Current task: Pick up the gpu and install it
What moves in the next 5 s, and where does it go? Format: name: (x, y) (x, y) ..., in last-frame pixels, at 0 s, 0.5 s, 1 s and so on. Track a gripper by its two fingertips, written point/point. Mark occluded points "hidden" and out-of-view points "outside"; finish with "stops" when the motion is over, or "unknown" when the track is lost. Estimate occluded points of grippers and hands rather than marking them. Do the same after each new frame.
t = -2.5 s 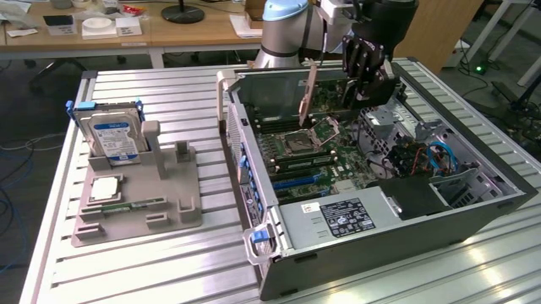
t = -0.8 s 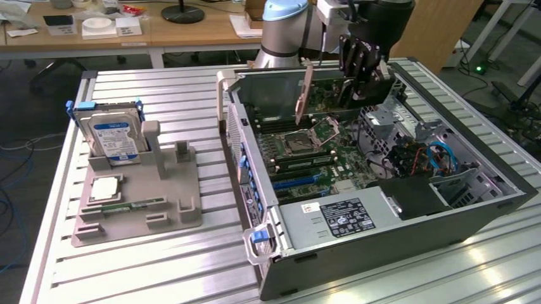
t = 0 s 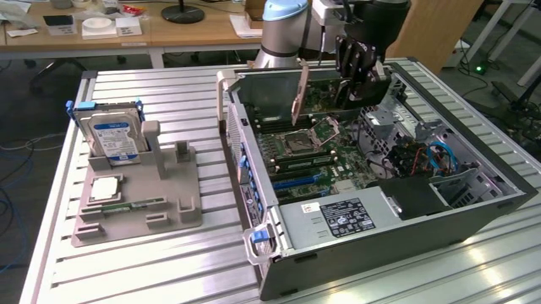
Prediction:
graphics card: (343, 94) (338, 95) (337, 98) (334, 100) (331, 103) (331, 106) (330, 107) (329, 109) (328, 111) stops
gripper: (343, 101)/(347, 107) (338, 101)/(342, 108) (337, 105)/(341, 112) (337, 107)/(341, 114) (333, 108)/(337, 115) (333, 111)/(337, 119) (331, 114)/(335, 121) (330, 116)/(334, 123) (329, 117)/(333, 124) stops

